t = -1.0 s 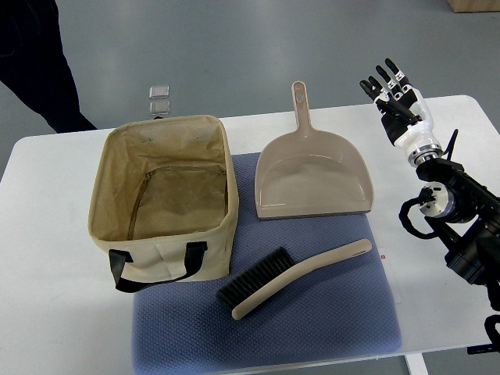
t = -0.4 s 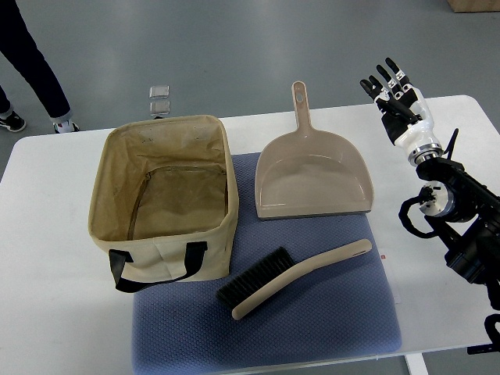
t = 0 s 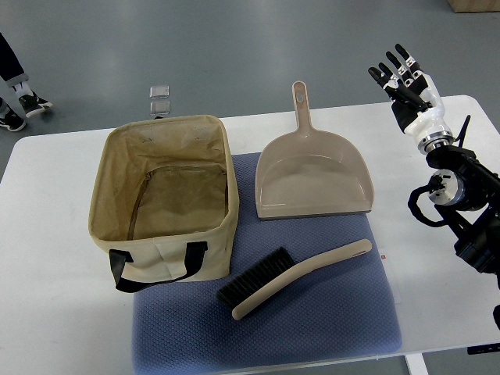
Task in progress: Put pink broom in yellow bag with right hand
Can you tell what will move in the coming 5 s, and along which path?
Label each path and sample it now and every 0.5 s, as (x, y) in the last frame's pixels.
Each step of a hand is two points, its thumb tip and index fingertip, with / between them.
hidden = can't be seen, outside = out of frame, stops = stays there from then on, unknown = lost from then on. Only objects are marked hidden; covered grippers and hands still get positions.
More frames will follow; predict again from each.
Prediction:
pink hand broom with black bristles: (287, 277) (287, 277) (287, 277) (287, 277) (287, 277) (287, 277) (287, 279) (287, 281) (303, 240) (337, 129) (330, 63)
white and black five-fingered robot hand: (387, 89)/(370, 70) (401, 71)/(384, 52) (349, 108)/(352, 42) (354, 220)/(310, 172) (343, 272)/(288, 228) (335, 278)/(290, 240) (331, 277)/(295, 248) (327, 275)/(300, 257) (340, 232)/(321, 219) (375, 124)/(362, 110) (367, 58)/(355, 43)

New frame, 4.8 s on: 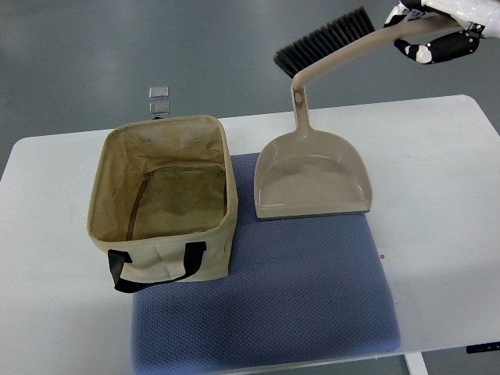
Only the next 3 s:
pink hand broom with black bristles: (359, 45) (286, 91) (213, 138) (188, 162) (178, 177) stops
white and black five-fingered robot hand: (395, 43)/(385, 27) (322, 81)/(310, 70) (249, 120)/(234, 112) (244, 111)/(223, 75) (265, 94)/(241, 33) (328, 91)/(308, 56) (366, 89)/(348, 70)

